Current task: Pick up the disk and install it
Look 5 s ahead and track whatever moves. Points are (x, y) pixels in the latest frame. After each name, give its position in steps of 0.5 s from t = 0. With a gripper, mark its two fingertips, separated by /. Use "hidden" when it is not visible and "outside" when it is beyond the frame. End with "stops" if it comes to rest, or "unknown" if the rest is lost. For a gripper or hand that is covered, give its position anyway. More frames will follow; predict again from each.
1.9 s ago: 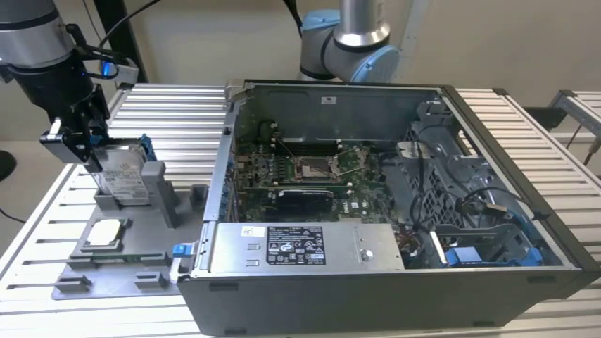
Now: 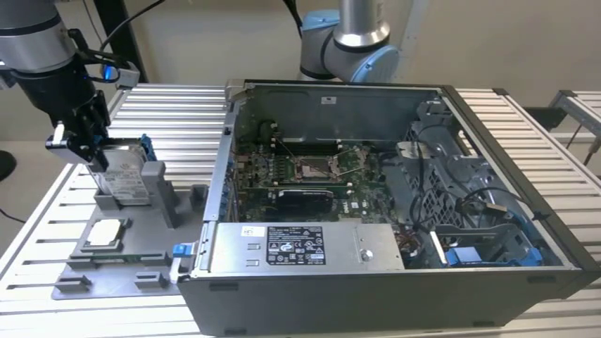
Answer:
hard disk in blue caddy: (125, 172) (125, 171) (126, 171) (126, 171) (126, 171) (124, 169) (123, 166) (121, 163) (119, 159) (116, 155) (115, 153)
gripper: (102, 162)/(102, 162) (102, 163)/(102, 163) (103, 163)/(103, 163) (103, 163)/(103, 163) (103, 162)/(103, 162) (101, 160)/(101, 160) (100, 157)/(100, 157) (98, 154)/(98, 154) (96, 150)/(96, 150) (94, 145)/(94, 145) (91, 141)/(91, 141)

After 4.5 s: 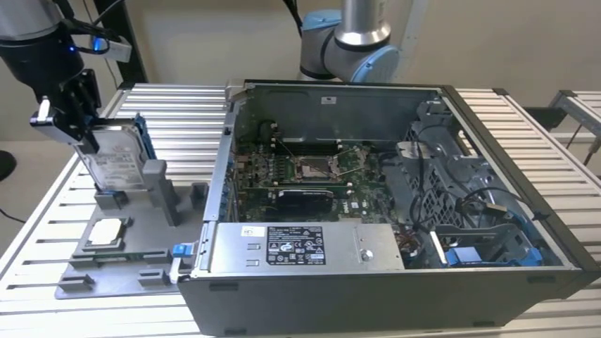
hard disk in blue caddy: (116, 155) (115, 153) (114, 151) (113, 150) (113, 149) (113, 149) (111, 144) (108, 136) (103, 125) (99, 112) (92, 97)
gripper: (94, 145)/(94, 145) (91, 141)/(91, 141) (90, 138)/(90, 138) (90, 138)/(90, 138) (90, 138)/(90, 138) (90, 138)/(90, 138) (89, 134)/(89, 134) (84, 124)/(84, 124) (78, 111)/(78, 111) (71, 97)/(71, 97) (64, 82)/(64, 82)

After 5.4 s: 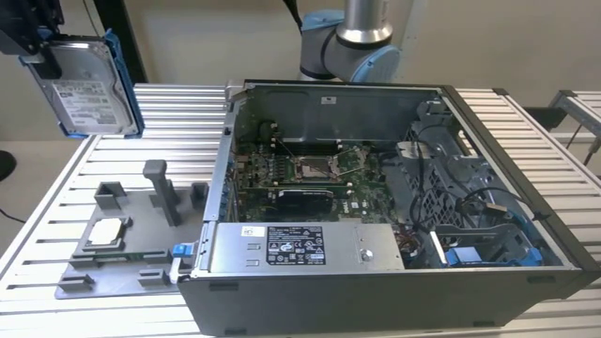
hard disk in blue caddy: (86, 85) (79, 70) (75, 58) (77, 52) (80, 46) (85, 41) (104, 40) (124, 40) (142, 41) (160, 42) (179, 44)
gripper: (57, 69)/(57, 69) (49, 52)/(49, 52) (39, 34)/(39, 34) (32, 18)/(32, 18) (38, 18)/(38, 18) (58, 19)/(58, 19) (79, 19)/(79, 19) (99, 20)/(99, 20) (120, 21)/(120, 21) (140, 23)/(140, 23) (160, 25)/(160, 25)

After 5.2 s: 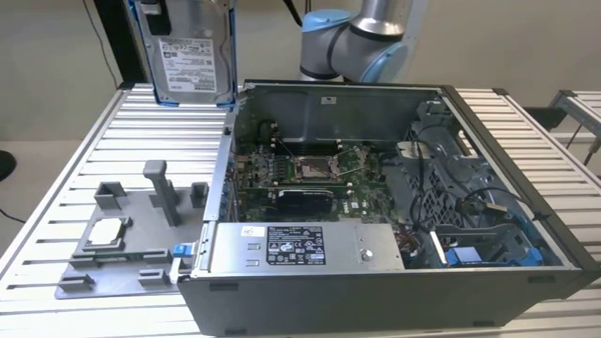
hard disk in blue caddy: (186, 45) (202, 49) (217, 54) (227, 58) (237, 62) (248, 66) (262, 70) (276, 76) (290, 81) (304, 86) (313, 92)
gripper: (167, 26)/(167, 26) (186, 30)/(186, 30) (196, 34)/(196, 34) (208, 39)/(208, 39) (218, 43)/(218, 43) (229, 47)/(229, 47) (244, 52)/(244, 52) (258, 57)/(258, 57) (272, 62)/(272, 62) (286, 67)/(286, 67) (296, 75)/(296, 75)

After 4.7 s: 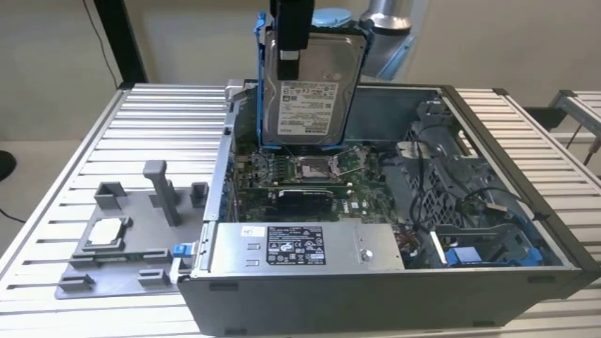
hard disk in blue caddy: (309, 88) (316, 95) (323, 102) (332, 108) (339, 112) (347, 116) (356, 120) (366, 123) (378, 126) (387, 130) (395, 133)
gripper: (291, 70)/(291, 70) (299, 79)/(299, 79) (304, 88)/(304, 88) (311, 91)/(311, 91) (318, 95)/(318, 95) (324, 99)/(324, 99) (334, 103)/(334, 103) (345, 107)/(345, 107) (356, 111)/(356, 111) (366, 114)/(366, 114) (374, 117)/(374, 117)

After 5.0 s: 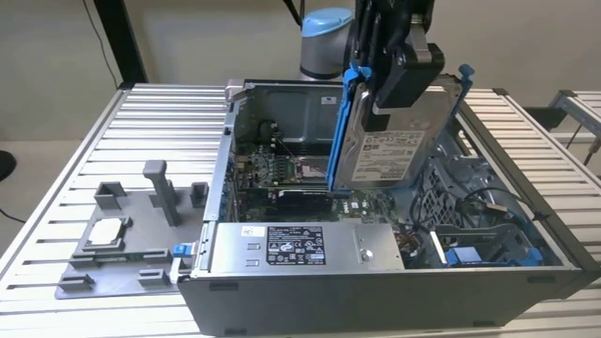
hard disk in blue caddy: (395, 133) (403, 137) (410, 141) (417, 144) (423, 147) (427, 149) (432, 151) (437, 153) (443, 158) (453, 168) (467, 177)
gripper: (374, 117)/(374, 117) (381, 123)/(381, 123) (385, 128)/(385, 128) (390, 131)/(390, 131) (408, 135)/(408, 135) (416, 140)/(416, 140) (416, 140)/(416, 140) (416, 140)/(416, 140) (420, 145)/(420, 145) (429, 155)/(429, 155) (446, 161)/(446, 161)

